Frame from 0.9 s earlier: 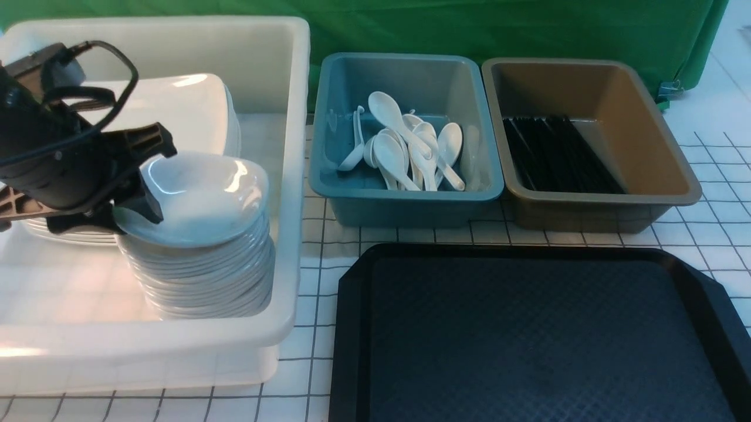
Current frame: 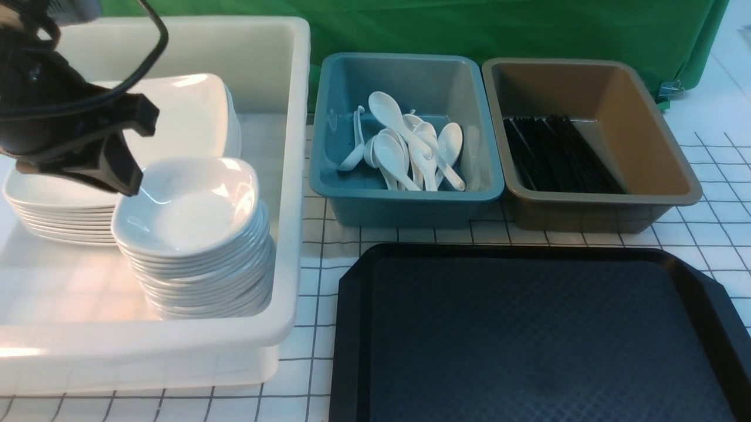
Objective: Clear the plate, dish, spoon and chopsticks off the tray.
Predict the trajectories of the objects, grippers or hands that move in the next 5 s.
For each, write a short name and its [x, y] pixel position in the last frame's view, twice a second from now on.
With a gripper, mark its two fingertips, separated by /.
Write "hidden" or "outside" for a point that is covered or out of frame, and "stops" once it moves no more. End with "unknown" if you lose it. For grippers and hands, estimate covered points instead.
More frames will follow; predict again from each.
robot's left gripper: [123, 181]/[134, 181] [133, 162]/[133, 162] [132, 162]/[133, 162] [130, 161]/[131, 161] [123, 160]/[124, 160] [44, 164]/[45, 164] outside outside outside outside/[0, 373] outside

